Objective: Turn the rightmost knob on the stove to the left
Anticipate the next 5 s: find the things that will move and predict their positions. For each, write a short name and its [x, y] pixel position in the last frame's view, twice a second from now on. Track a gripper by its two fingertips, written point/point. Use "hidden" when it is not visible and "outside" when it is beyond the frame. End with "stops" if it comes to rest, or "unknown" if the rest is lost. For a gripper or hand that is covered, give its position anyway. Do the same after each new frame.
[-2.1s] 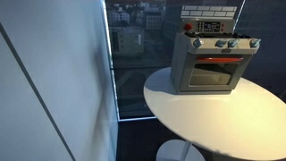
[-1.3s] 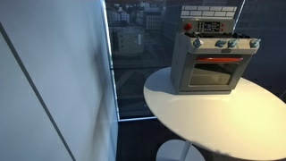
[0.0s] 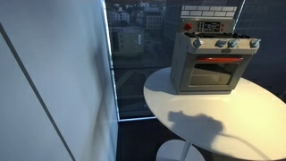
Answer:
gripper: outside outside outside outside/[284, 11] outside/[276, 21] outside/[268, 27] [278, 41]/[262, 29] [272, 42]/[256, 31] [266, 42]/[252, 31] [264, 42]/[250, 31] [262, 43]/[248, 32]

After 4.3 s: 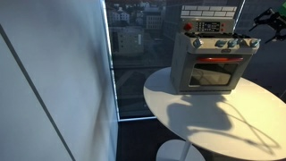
gripper: [265, 42]/[250, 31] [263, 43]/[249, 32] [260, 43]/[246, 32] [259, 43]/[245, 32] [256, 44]/[248, 37] [255, 44]/[250, 40] [256, 44]/[251, 40] [256, 44]/[251, 41] [257, 44]/[251, 41] stops

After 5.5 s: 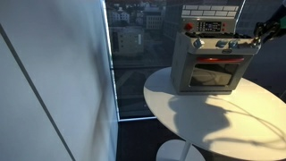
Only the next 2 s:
gripper: [264, 42]/[255, 42] outside/[271, 27] outside/[284, 27] outside outside

